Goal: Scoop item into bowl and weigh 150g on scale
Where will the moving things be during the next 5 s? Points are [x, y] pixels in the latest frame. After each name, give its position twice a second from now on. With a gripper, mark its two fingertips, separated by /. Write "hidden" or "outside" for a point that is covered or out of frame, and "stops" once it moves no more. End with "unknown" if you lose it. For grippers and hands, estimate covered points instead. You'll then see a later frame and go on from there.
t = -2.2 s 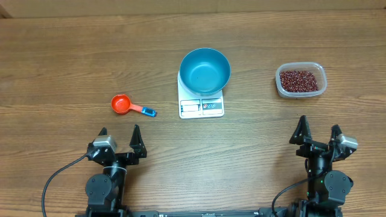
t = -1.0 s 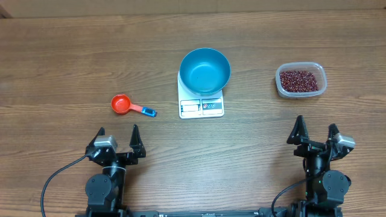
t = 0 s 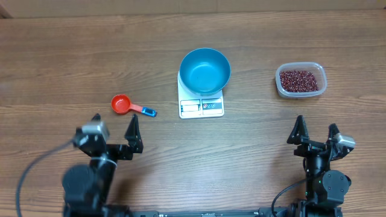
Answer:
red scoop with blue handle: [133, 106] [133, 106] [133, 106] [133, 106] [133, 106] [133, 106] [133, 106] [132, 107] [132, 110] [133, 101] [138, 74]
robot's left gripper: [101, 115]/[135, 115] [111, 84]/[143, 79] [117, 109]/[143, 93] [125, 123]/[144, 103] [131, 122]/[147, 101] [131, 121]/[144, 102] [132, 117]/[141, 104] [134, 114]/[139, 107] [135, 115]/[138, 111] [133, 109]/[136, 106] [141, 76]/[143, 73]

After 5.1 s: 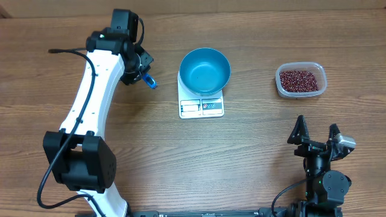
red scoop with blue handle: [139, 68] [139, 68] [146, 69] [164, 68] [179, 66] [186, 65] stops
robot's left gripper: [141, 73]/[144, 71] [142, 73]/[144, 70] [151, 74]/[154, 72] [168, 73]/[170, 71] [182, 69]/[185, 67] [190, 69]/[193, 67] [190, 69]/[193, 67] [191, 70]/[194, 67] [194, 70]/[196, 68] stops
robot's right gripper: [301, 117]/[332, 125] [301, 117]/[331, 125] [285, 119]/[300, 122] [275, 125]/[282, 123] [266, 133]/[275, 124] [256, 114]/[268, 107] [219, 103]/[237, 97] [205, 92]/[222, 88] [201, 89]/[218, 86] [191, 79]/[207, 77] [196, 75]/[209, 75]

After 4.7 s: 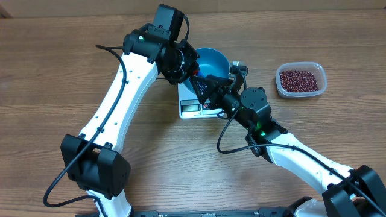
red scoop with blue handle: [188, 65] [188, 65] [188, 65] [188, 65] [188, 65] [192, 67] [201, 76] [217, 74] [233, 81] [239, 84] [258, 89]
robot's left gripper: [194, 71]/[197, 68] [196, 71]/[198, 68] [196, 71]/[198, 68] [196, 71]/[198, 68] [196, 71]/[198, 68] [190, 79]/[204, 60] [187, 69]/[212, 50] [184, 52]/[214, 43] [181, 54]/[212, 49] [169, 60]/[201, 56] [168, 58]/[198, 58]
robot's right gripper: [194, 77]/[208, 76] [198, 74]/[210, 74] [197, 73]/[209, 74] [199, 72]/[206, 72] [200, 73]/[203, 73] [201, 74]/[201, 74] [206, 80]/[206, 80] [230, 84]/[230, 84] [247, 92]/[247, 92] [248, 94]/[248, 94] [264, 96]/[264, 96]

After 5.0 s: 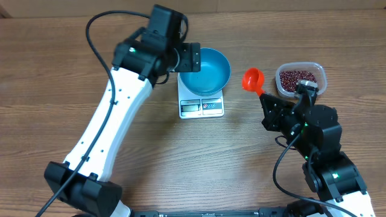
red scoop with blue handle: [258, 89] [259, 95] [259, 97] [259, 98] [259, 98] [259, 98] [259, 98] [262, 103] [274, 108] [278, 110] [278, 110]
robot's left gripper: [168, 58]/[198, 58] [170, 68]/[197, 69] [163, 75]/[189, 76] [155, 76]/[181, 77] [153, 77]/[179, 77] [151, 78]/[178, 78] [162, 68]/[191, 66] [171, 80]/[196, 78] [189, 84]/[211, 85] [191, 101]/[207, 102] [196, 103]/[196, 103]
robot's right gripper: [264, 96]/[264, 96] [265, 102]/[265, 102] [265, 103]/[265, 103] [265, 104]/[265, 104] [265, 104]/[265, 104] [265, 104]/[265, 104] [265, 104]/[265, 104] [265, 109]/[265, 109] [280, 113]/[280, 113] stops

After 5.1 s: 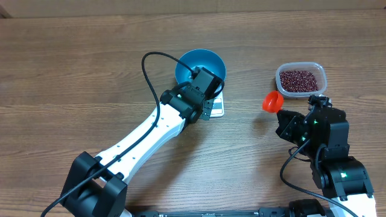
red scoop with blue handle: [278, 110] [278, 110] [278, 110] [278, 110] [278, 110] [278, 111] [278, 112] [278, 112] [278, 113] [278, 115] [278, 118]
robot's left gripper: [197, 102]/[197, 102] [202, 106]/[202, 106] [205, 107]/[205, 107] [205, 106]/[205, 106] [204, 107]/[205, 107] [206, 105]/[206, 105] [206, 105]/[206, 105] [205, 105]/[205, 105] [211, 102]/[211, 102] [179, 99]/[179, 99] [143, 97]/[173, 99]

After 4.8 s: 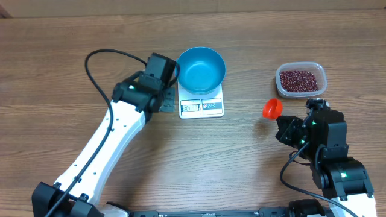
red scoop with blue handle: [278, 116] [278, 119] [278, 118] [278, 118] [278, 114] [298, 102] hidden hidden hidden hidden [300, 83]
robot's left gripper: [156, 98]/[162, 98] [142, 97]/[174, 99] [160, 96]/[188, 105] [156, 93]/[186, 106] stops
robot's right gripper: [281, 120]/[281, 120] [280, 122]/[280, 122] [280, 121]/[280, 121] [280, 120]/[281, 120] [281, 117]/[281, 117] [299, 105]/[299, 105] [307, 91]/[307, 91] [308, 82]/[308, 82] [318, 76]/[318, 76] [310, 77]/[310, 77] [311, 80]/[311, 80]

